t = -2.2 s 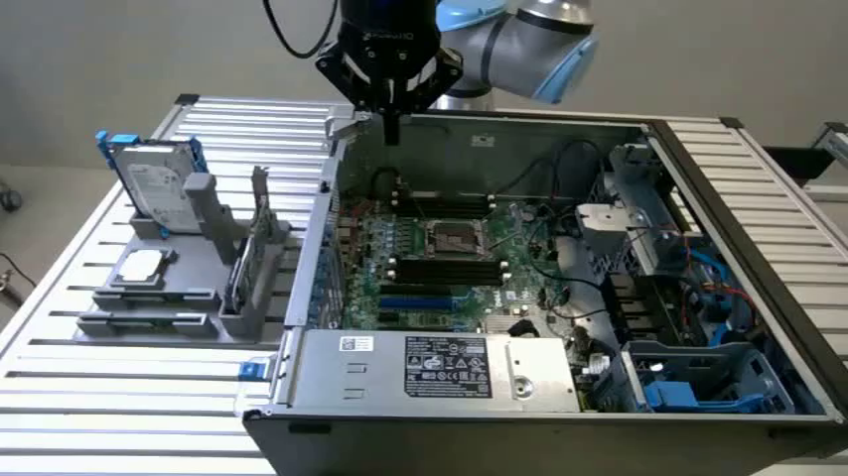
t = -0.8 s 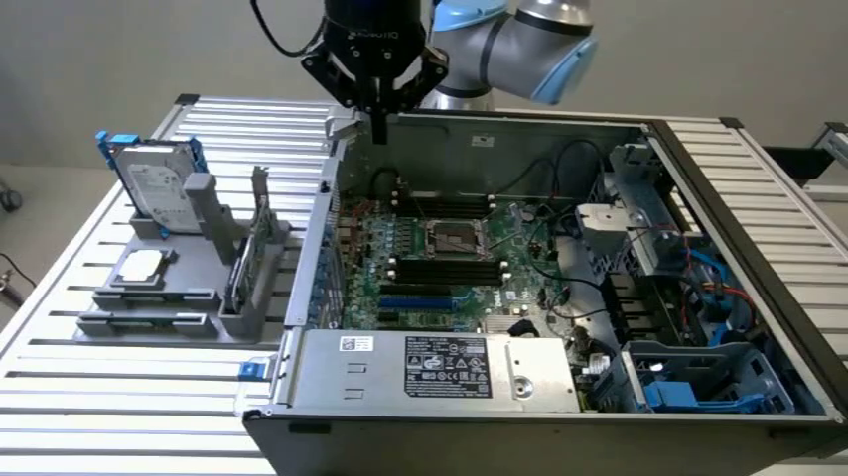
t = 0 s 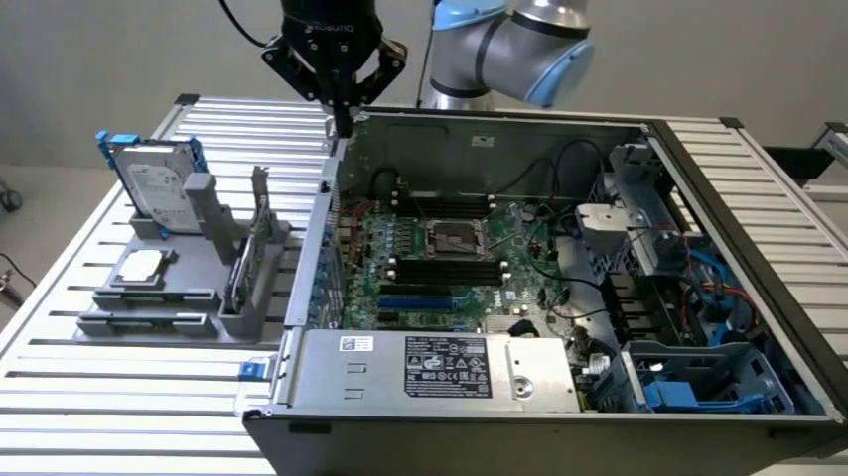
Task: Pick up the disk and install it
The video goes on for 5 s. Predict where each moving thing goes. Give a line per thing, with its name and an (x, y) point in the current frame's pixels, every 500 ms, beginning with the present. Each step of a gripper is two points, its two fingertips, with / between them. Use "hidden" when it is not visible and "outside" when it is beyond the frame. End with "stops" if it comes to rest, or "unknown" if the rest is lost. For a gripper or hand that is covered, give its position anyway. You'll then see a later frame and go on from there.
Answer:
gripper: (346, 135)/(345, 135) (326, 132)/(325, 132) (305, 128)/(305, 128) (285, 124)/(285, 124) (267, 121)/(266, 121) (247, 118)/(247, 118) (227, 116)/(227, 116) (206, 115)/(206, 115) (185, 114)/(185, 114) (165, 114)/(164, 114) (145, 113)/(144, 113)

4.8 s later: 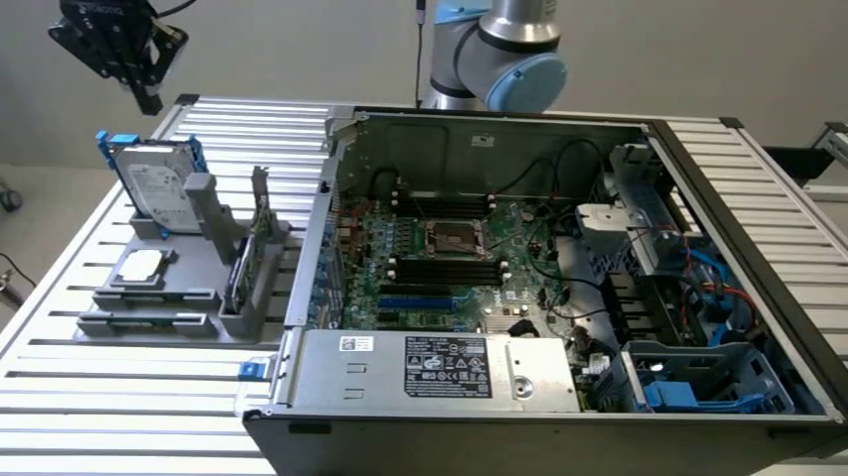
gripper: (153, 113)/(152, 113) (133, 113)/(132, 112) (127, 112)/(126, 112) stops

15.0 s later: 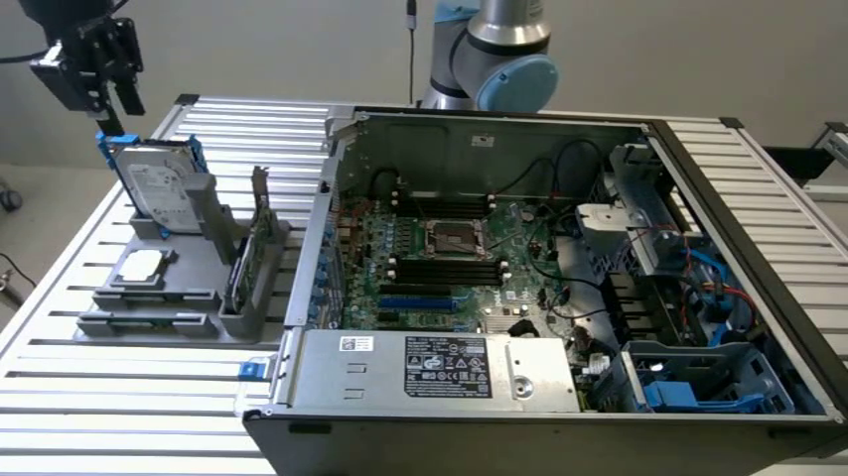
gripper: (136, 118)/(119, 138) (139, 123)/(119, 145) (140, 129)/(121, 151) (138, 135)/(119, 157) (140, 141)/(122, 164) (142, 147)/(125, 170) (144, 153)/(128, 176) stops

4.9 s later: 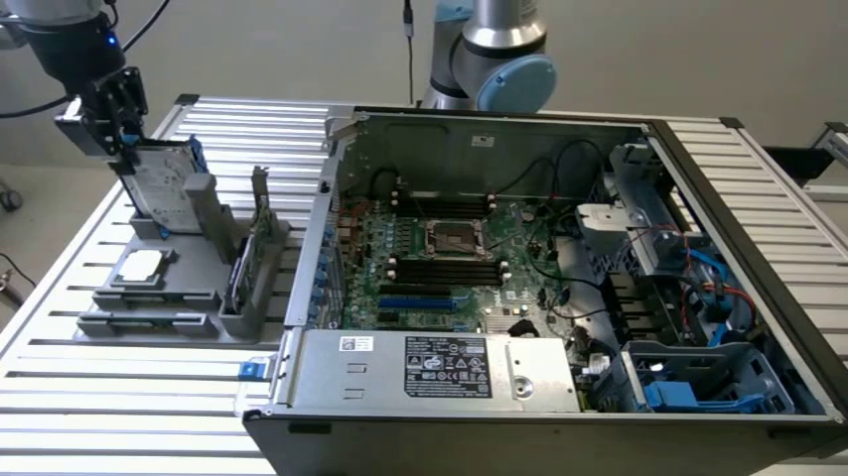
hard disk in blue caddy: (159, 185) (159, 184) (160, 184) (160, 183) (160, 182) (160, 182) (160, 182) (160, 182) (159, 179) (156, 172) (153, 164)
gripper: (143, 153)/(129, 176) (143, 156)/(130, 175) (142, 158)/(132, 174) (141, 160)/(132, 173) (140, 161)/(133, 172) (140, 161)/(133, 172) (140, 162)/(133, 172) (140, 162)/(133, 172) (140, 162)/(133, 172) (137, 156)/(130, 166) (130, 143)/(123, 154)

